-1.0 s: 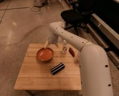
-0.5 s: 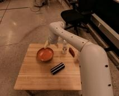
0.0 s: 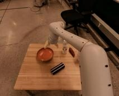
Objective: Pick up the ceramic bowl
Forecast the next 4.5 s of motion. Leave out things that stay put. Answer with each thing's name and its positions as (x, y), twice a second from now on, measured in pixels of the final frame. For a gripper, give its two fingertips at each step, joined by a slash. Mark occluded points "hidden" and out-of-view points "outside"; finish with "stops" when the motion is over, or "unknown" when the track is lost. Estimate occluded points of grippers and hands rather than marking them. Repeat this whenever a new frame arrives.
orange ceramic bowl: (45, 55) (45, 55) (45, 55) (45, 55) (45, 55) (44, 55) (43, 56) (43, 57) (43, 58) (42, 55)
robot's right gripper: (56, 48)/(44, 49) (56, 48)/(44, 49) (56, 48)/(44, 49) (58, 52)/(47, 54) (56, 58)/(45, 59) (54, 62)/(45, 63) (51, 62)/(49, 62) (51, 60)/(50, 60) (51, 57)/(50, 57) (49, 54)/(48, 54)

